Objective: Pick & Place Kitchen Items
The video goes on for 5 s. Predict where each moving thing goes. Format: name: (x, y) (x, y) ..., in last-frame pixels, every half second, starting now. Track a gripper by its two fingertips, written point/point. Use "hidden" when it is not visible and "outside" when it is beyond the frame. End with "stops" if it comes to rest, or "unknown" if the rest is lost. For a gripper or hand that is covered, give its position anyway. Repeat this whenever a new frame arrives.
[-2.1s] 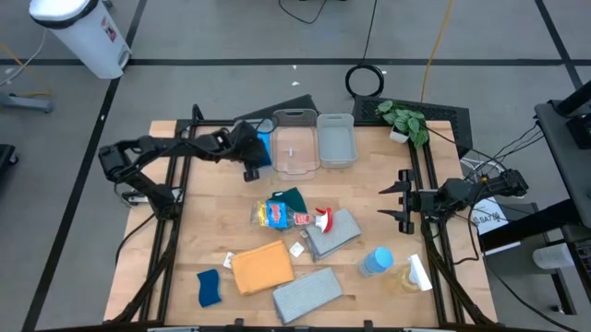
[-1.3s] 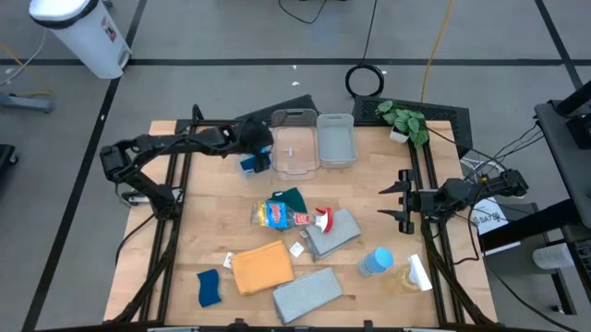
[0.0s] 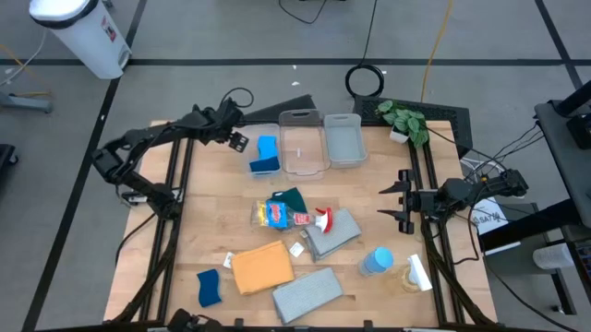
blue sponge: (209, 288) (209, 288) (209, 288) (209, 288) (208, 270) (208, 242) (211, 233) (211, 232) (211, 231) (216, 219) (224, 188)
robot's left gripper: (224, 132)/(236, 139) (217, 176)/(226, 184) (212, 243)/(219, 256) (201, 281)/(205, 297) (195, 240)/(202, 254) (195, 240)/(209, 243) (198, 242)/(213, 244) (204, 243)/(209, 244) (207, 243)/(207, 243) (213, 225)/(213, 225) (230, 189)/(230, 190)

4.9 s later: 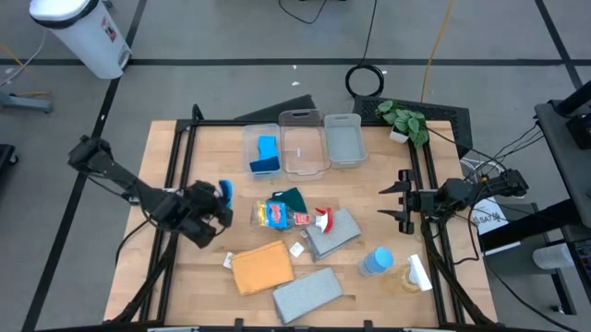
blue sponge: (225, 194) (225, 167) (243, 155) (245, 140) (252, 139) (258, 137) (263, 137) stops
robot's left gripper: (228, 198)/(228, 198) (229, 175)/(229, 175) (246, 154)/(246, 154) (250, 142)/(250, 142) (258, 133)/(259, 133) (266, 137)/(266, 137) (263, 140)/(264, 140) (262, 141)/(263, 142) (261, 141)/(263, 142) (258, 139)/(267, 144) (260, 138)/(271, 146)

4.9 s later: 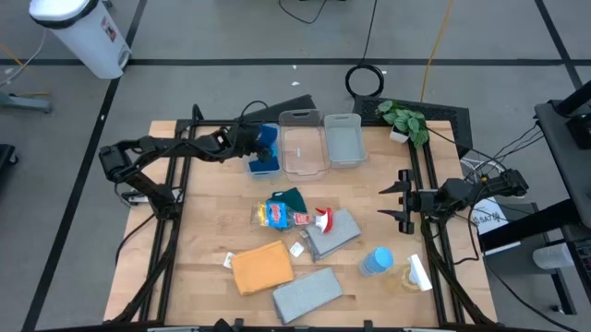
spray bottle with red nozzle: (289, 217) (289, 217) (289, 217) (289, 217) (289, 217) (289, 217) (288, 215) (286, 211) (291, 198) (295, 157) (292, 134)
robot's left gripper: (259, 138)/(270, 145) (261, 135)/(271, 144) (283, 155)/(287, 168) (301, 197)/(299, 214) (317, 211)/(313, 227) (316, 211)/(312, 226) (313, 210)/(310, 225) (311, 210)/(310, 218) (316, 195)/(315, 204) (319, 149)/(319, 159) (306, 119)/(305, 127)

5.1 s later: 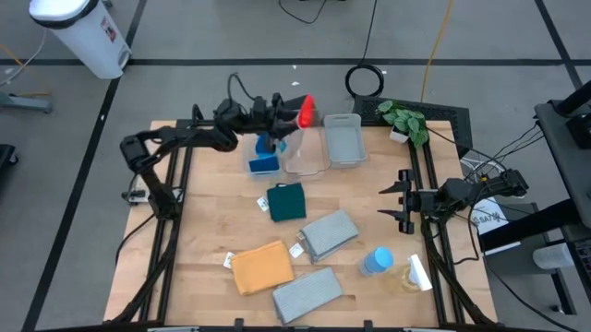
spray bottle with red nozzle: (292, 129) (298, 139) (301, 143) (303, 145) (305, 146) (307, 145) (309, 145) (311, 145) (312, 146) (307, 147) (302, 149)
robot's left gripper: (303, 118)/(302, 126) (309, 127)/(307, 135) (312, 133)/(311, 141) (314, 136)/(312, 145) (314, 137)/(313, 146) (316, 135)/(317, 144) (320, 138)/(320, 148) (319, 136)/(321, 145) (320, 137)/(323, 152) (318, 132)/(321, 149) (305, 130)/(309, 149)

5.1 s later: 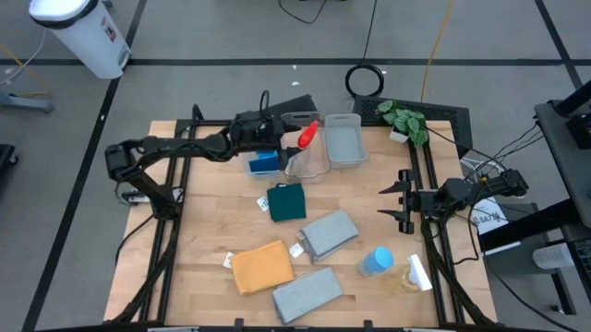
spray bottle with red nozzle: (301, 149) (297, 145) (294, 140) (288, 132) (286, 125) stops
robot's left gripper: (302, 130)/(307, 148) (296, 126)/(303, 141) (293, 123)/(300, 132) (283, 106)/(291, 112) (283, 104)/(291, 108) (281, 99)/(297, 110) (285, 106)/(300, 119) (283, 111)/(298, 124) (272, 114)/(286, 128) (255, 135)/(264, 149) (232, 138)/(240, 152)

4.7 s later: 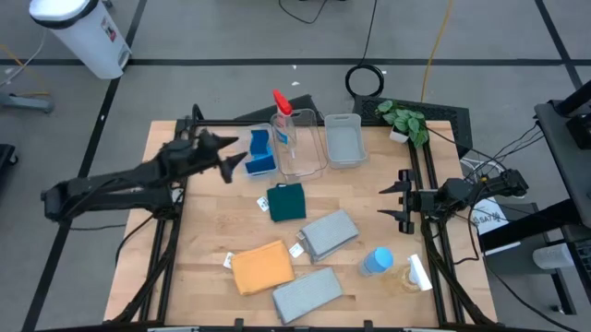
can with blue cap: (375, 262) (375, 262) (375, 262) (375, 262) (375, 262) (375, 262) (375, 262) (375, 262) (372, 260) (364, 255) (356, 250)
yellow spray bottle with white nozzle: (408, 277) (408, 277) (408, 277) (408, 277) (408, 277) (408, 277) (411, 276) (415, 276) (415, 273) (410, 267) (405, 261)
robot's right gripper: (378, 209)/(379, 195) (382, 208)/(382, 194) (421, 198)/(415, 182) (366, 191)/(367, 169) (373, 239)/(384, 226) (392, 252)/(407, 244) (412, 266)/(429, 261) (418, 269)/(429, 265) (410, 254)/(412, 253) (394, 236)/(395, 235) (400, 244)/(401, 243)

